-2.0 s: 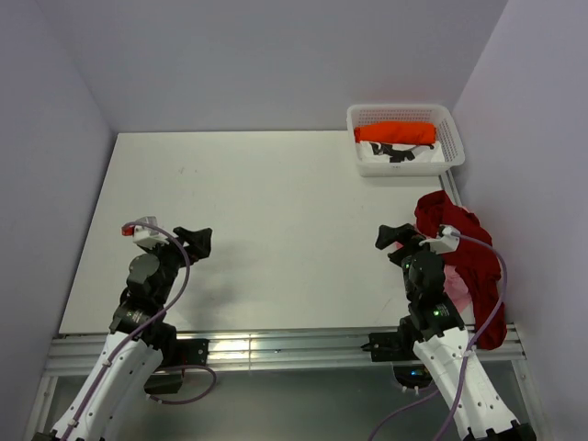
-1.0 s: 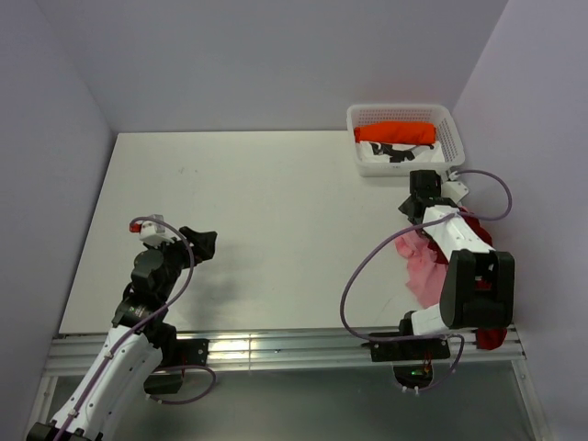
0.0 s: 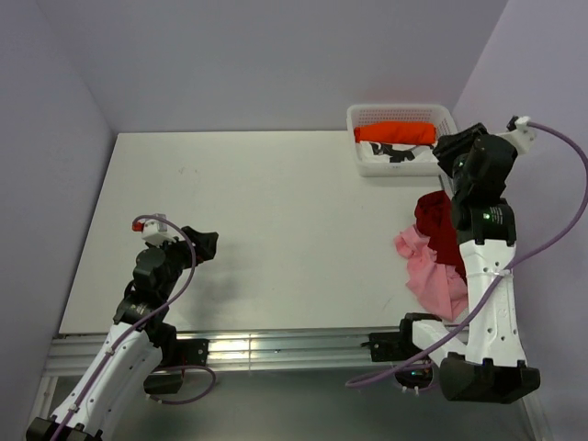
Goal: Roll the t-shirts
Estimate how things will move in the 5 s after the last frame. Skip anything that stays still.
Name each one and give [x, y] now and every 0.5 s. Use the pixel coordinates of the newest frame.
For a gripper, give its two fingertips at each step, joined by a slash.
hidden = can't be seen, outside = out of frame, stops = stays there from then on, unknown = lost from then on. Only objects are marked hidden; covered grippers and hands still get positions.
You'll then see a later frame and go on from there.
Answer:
dark red t-shirt: [465, 255] [465, 255] [465, 255] [465, 255] [380, 185] [320, 220] [298, 264] [298, 264] [296, 264] [289, 264] [278, 265]
robot's left gripper: [192, 240]/[215, 233] [192, 240]/[215, 233] [193, 242]/[217, 235] [193, 241]/[217, 234] [193, 240]/[217, 233] [190, 236]/[214, 230] [193, 241]/[217, 233] [206, 246]/[229, 236] [213, 245]/[236, 234] [227, 241]/[236, 236] [190, 233]/[190, 233]
robot's right gripper: [442, 139]/[449, 147] [414, 194]/[431, 214] [413, 203]/[429, 220] [427, 206]/[427, 206] [413, 97]/[413, 97] [359, 127]/[365, 133] [357, 211]/[371, 221] [348, 233]/[365, 240] [367, 249]/[382, 260] [370, 262]/[383, 276] [366, 261]/[375, 270]

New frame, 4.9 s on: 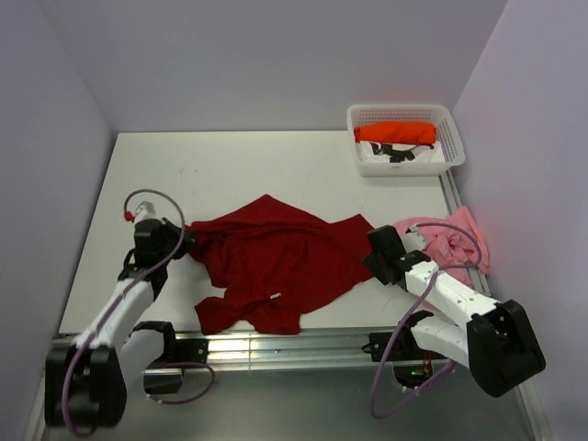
dark red t-shirt: [279, 265] [270, 266] [270, 266] [274, 265] [266, 257] [258, 248] [255, 245] [249, 241] [263, 227] stops
robot's left gripper: [196, 234]/[196, 234] [170, 239]/[189, 219] [207, 231]/[230, 216] [228, 233]/[229, 232] [207, 178]/[207, 178] [183, 197]/[183, 197] [169, 189]/[169, 189] [162, 202]/[177, 178] [185, 214]/[204, 194] [199, 230]/[220, 213] [229, 247]/[253, 237]
robot's right gripper: [367, 262]/[376, 272] [359, 256]/[366, 263] [363, 264]/[363, 264] [375, 269]/[375, 269] [354, 208]/[354, 208] [339, 174]/[352, 181] [299, 238]/[317, 239] [280, 280]/[298, 277] [321, 243]/[321, 243] [327, 238]/[344, 243] [325, 262]/[339, 266]

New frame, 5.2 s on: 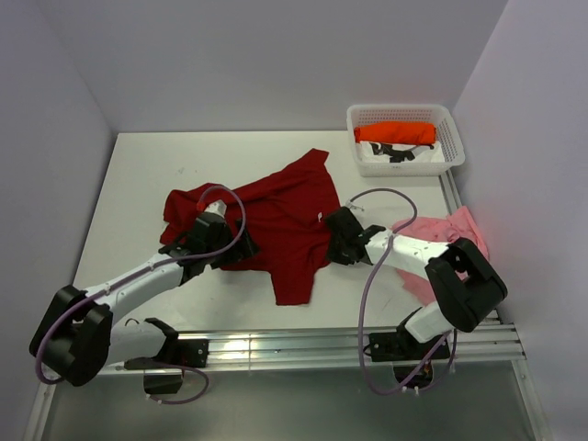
robot's left gripper: [234, 257]/[258, 249] [241, 260]/[265, 254] [243, 245]/[267, 238] [246, 261]/[273, 256] [257, 287]/[279, 284] [278, 289]/[278, 289] [283, 263]/[283, 263] [285, 240]/[285, 240] [291, 235]/[291, 235] stops
robot's right gripper: [328, 258]/[332, 259] [348, 243]/[348, 243] [340, 249]/[349, 251] [327, 259]/[336, 260] [327, 259]/[336, 260] [330, 261]/[338, 262] [319, 270]/[328, 271] [304, 273]/[321, 272] [279, 266]/[302, 262] [282, 261]/[301, 259] [301, 261]/[312, 260]

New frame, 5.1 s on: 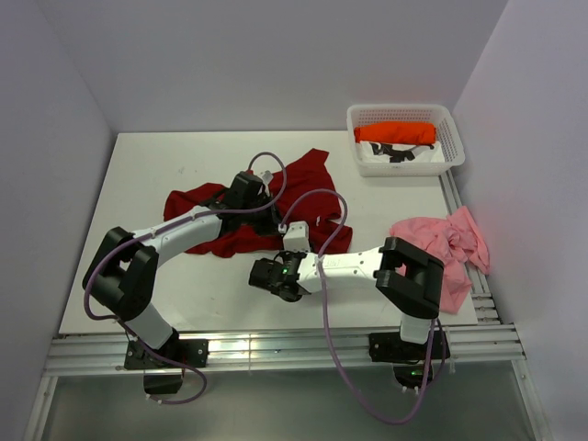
dark red t-shirt: [265, 213] [265, 213] [265, 213] [265, 214] [266, 219] [267, 223] stops
robot's left gripper: [290, 231]/[290, 231] [289, 231]/[289, 231] [286, 232]/[286, 232] [280, 246]/[280, 246] [266, 258]/[266, 258] [259, 261]/[259, 261] [257, 271]/[257, 271] [264, 278]/[264, 278] [265, 281]/[265, 281] [266, 281]/[266, 281] [261, 278]/[275, 277]
robot's right gripper: [305, 262]/[316, 261] [309, 264]/[313, 264] [312, 264]/[312, 264] [323, 273]/[325, 272] [311, 282]/[327, 276] [298, 300]/[311, 298] [290, 302]/[304, 307] [298, 302]/[310, 309] [307, 307]/[319, 314] [303, 306]/[309, 310] [318, 298]/[318, 298]

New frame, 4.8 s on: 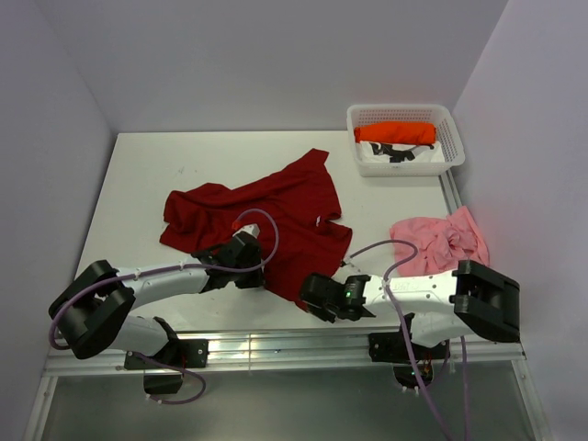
dark red t-shirt: [270, 228] [266, 221] [271, 212] [279, 210] [282, 212] [285, 213] [287, 207] [292, 193] [297, 198] [292, 200] [294, 202]
robot's left gripper: [266, 282]/[266, 282] [252, 269]/[274, 266] [233, 263]/[256, 256] [216, 265]/[236, 255] [195, 256]/[211, 243] [194, 241]/[212, 226] [204, 188]/[204, 188] [205, 150]/[205, 150] [207, 176]/[207, 176] [214, 193]/[215, 193] [194, 179]/[209, 168]
robot's right gripper: [309, 309]/[309, 309] [336, 270]/[336, 270] [368, 211]/[368, 211] [395, 207]/[395, 207] [404, 205]/[404, 205] [402, 201]/[402, 201] [397, 202]/[397, 202] [396, 205]/[396, 205] stops

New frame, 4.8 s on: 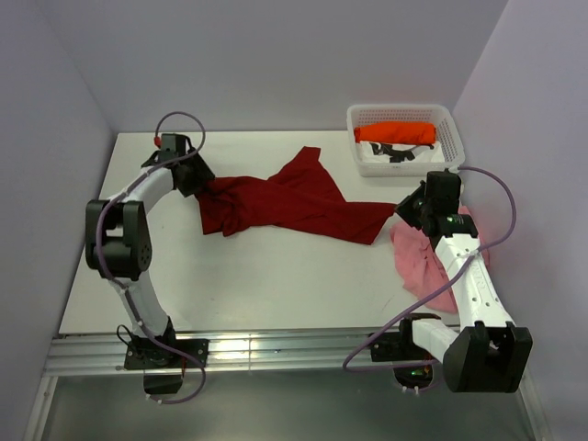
robot's left gripper: [200, 189]/[214, 178] [226, 220]/[244, 213] [218, 231]/[237, 224] [227, 231]/[227, 231] [216, 214]/[216, 214] [204, 253]/[221, 240] [199, 252]/[219, 235] [199, 249]/[219, 233] [204, 243]/[221, 229] [209, 243]/[223, 230] [217, 235]/[217, 235]

